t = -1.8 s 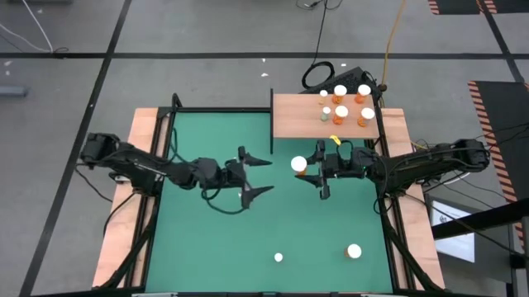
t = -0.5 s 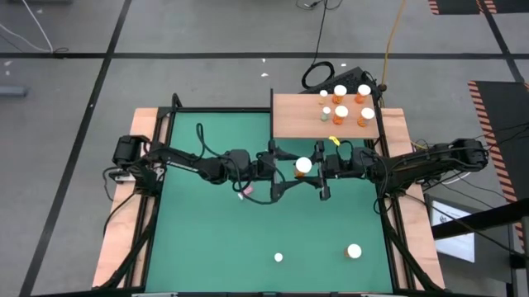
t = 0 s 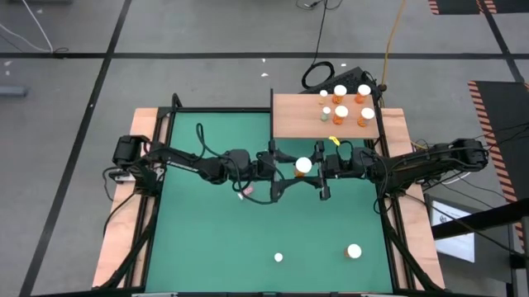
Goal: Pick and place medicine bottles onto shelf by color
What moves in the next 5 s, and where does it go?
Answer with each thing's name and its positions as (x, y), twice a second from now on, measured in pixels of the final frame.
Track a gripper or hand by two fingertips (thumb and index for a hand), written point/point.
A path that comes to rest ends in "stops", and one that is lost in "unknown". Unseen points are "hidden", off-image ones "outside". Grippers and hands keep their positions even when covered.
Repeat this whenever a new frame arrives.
orange pill bottle with white cap: (302, 167) (302, 167) (302, 167) (302, 168) (298, 172) (292, 177) (288, 178) stops
robot's left gripper: (301, 161)/(303, 179) (303, 163)/(304, 179) (303, 163)/(305, 179) (303, 164)/(304, 177) (301, 166)/(302, 178) (295, 170)/(296, 182) (287, 174)/(288, 185) (284, 175)/(285, 186) (287, 175)/(287, 186) stops
robot's right gripper: (294, 176)/(293, 164) (294, 175)/(293, 164) (294, 175)/(293, 164) (294, 174)/(293, 163) (296, 174)/(297, 158) (310, 173)/(314, 157) (300, 180)/(301, 163) (287, 186)/(287, 168) (288, 190)/(287, 171) stops

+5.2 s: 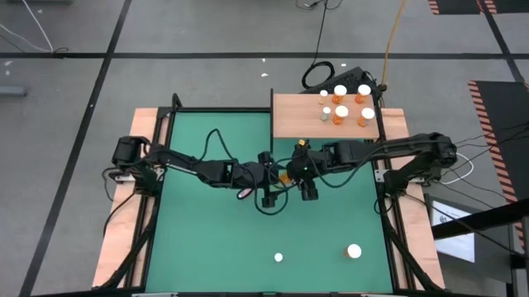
orange pill bottle with white cap: (288, 177) (295, 160) (294, 114) (295, 86) (299, 85) (303, 86) (303, 90) (304, 96) (304, 98) stops
human hand: outside outside outside (336, 295)/(341, 280) (340, 289)/(342, 272) (343, 286)/(344, 266) (344, 287)/(345, 267) (343, 288)/(343, 269) (342, 291)/(344, 271) (341, 294)/(345, 273) outside
robot's left gripper: (286, 169)/(288, 189) (276, 168)/(278, 187) (276, 181)/(277, 196) (278, 181)/(279, 197) (278, 185)/(278, 201) stops
robot's right gripper: (292, 183)/(290, 171) (297, 170)/(297, 158) (296, 122)/(297, 110) (295, 93)/(297, 82) (312, 99)/(314, 89) (308, 103)/(309, 93) (309, 104)/(310, 94) (308, 104)/(309, 94) stops

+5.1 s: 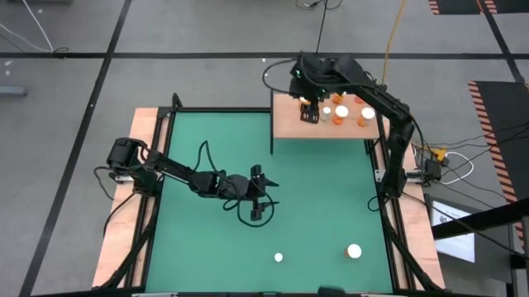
robot's left gripper: (279, 187)/(279, 203) (279, 194)/(278, 210) (276, 203)/(276, 218) (274, 207)/(274, 223) (278, 204)/(277, 220) (286, 185)/(288, 201) (285, 202)/(286, 219) (286, 201)/(287, 218) (288, 190)/(289, 206) stops
robot's right gripper: (303, 109)/(306, 94) (304, 165)/(307, 149) (315, 212)/(317, 196) (334, 232)/(335, 216) (327, 230)/(329, 213) (308, 216)/(312, 200) (307, 221)/(311, 204) (312, 233)/(313, 216) (326, 248)/(328, 232) (337, 261)/(341, 244) (351, 276)/(353, 254)

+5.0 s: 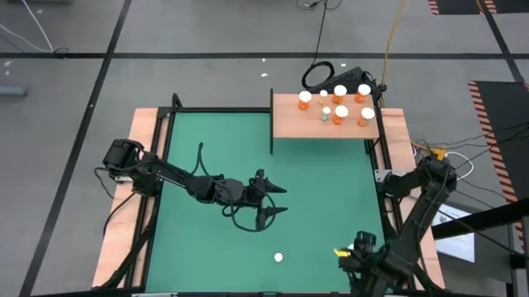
orange pill bottle with white cap: (352, 252) hidden hidden hidden hidden (335, 232) (319, 196) (311, 162) (311, 142) (310, 122) (309, 110)
robot's left gripper: (287, 192)/(288, 209) (286, 195)/(287, 212) (286, 195)/(287, 212) (286, 196)/(286, 213) (286, 195)/(287, 212) (284, 189)/(286, 206) (264, 169)/(271, 184) (262, 158)/(271, 171) (265, 155)/(274, 168) (267, 152)/(276, 165) (268, 151)/(277, 164)
robot's right gripper: (351, 276)/(353, 254) (353, 265)/(355, 242) (354, 264)/(353, 242) (354, 261)/(351, 244) (355, 262)/(355, 249) (337, 242)/(338, 230) (324, 203)/(326, 193) (312, 159)/(314, 148) (306, 138)/(306, 127) (312, 123)/(315, 113) (308, 123)/(312, 114)

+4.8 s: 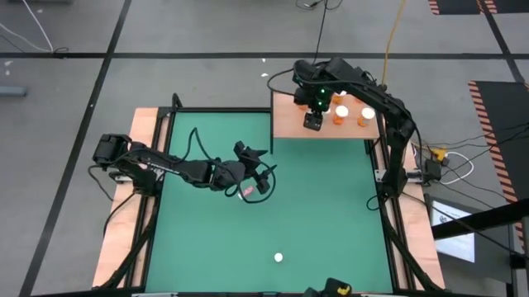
robot's left gripper: (268, 151)/(277, 164) (268, 149)/(277, 163) (269, 148)/(277, 162) (269, 149)/(277, 163) (271, 158)/(277, 173) (262, 179)/(267, 194) (235, 198)/(243, 212) (232, 194)/(240, 206) (234, 194)/(243, 206) (237, 194)/(245, 205) (239, 193)/(247, 203)
robot's right gripper: (311, 124)/(314, 114) (308, 122)/(311, 113) (306, 119)/(310, 109) (308, 117)/(313, 103) (318, 136)/(322, 118) (322, 184)/(321, 165) (320, 216)/(316, 197) (322, 220)/(317, 200) stops

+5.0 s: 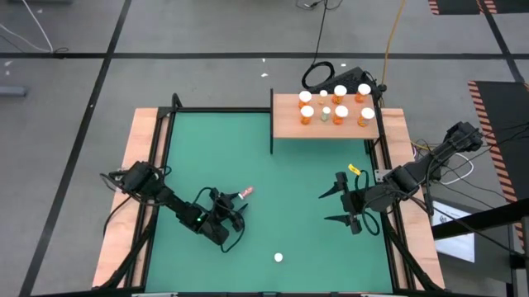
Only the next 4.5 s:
small pink bottle with white cap: (246, 192) (246, 191) (246, 190) (247, 188) (251, 177) (257, 152) (264, 127) (267, 111) (267, 101) (268, 91)
robot's left gripper: (239, 193)/(247, 203) (240, 194)/(245, 200) (239, 188)/(245, 195) (240, 186)/(244, 191) (242, 186)/(247, 191) (257, 181)/(261, 188) (267, 141)/(271, 148) (253, 87)/(258, 94) (258, 93)/(261, 100) (259, 87)/(262, 95)
robot's right gripper: (324, 218)/(319, 199) (324, 218)/(319, 199) (325, 218)/(320, 199) (322, 214)/(319, 195) (318, 203)/(318, 184) (318, 207)/(319, 188) (318, 214)/(318, 197) (316, 205)/(317, 187) (313, 191)/(316, 173) (311, 183)/(316, 166)

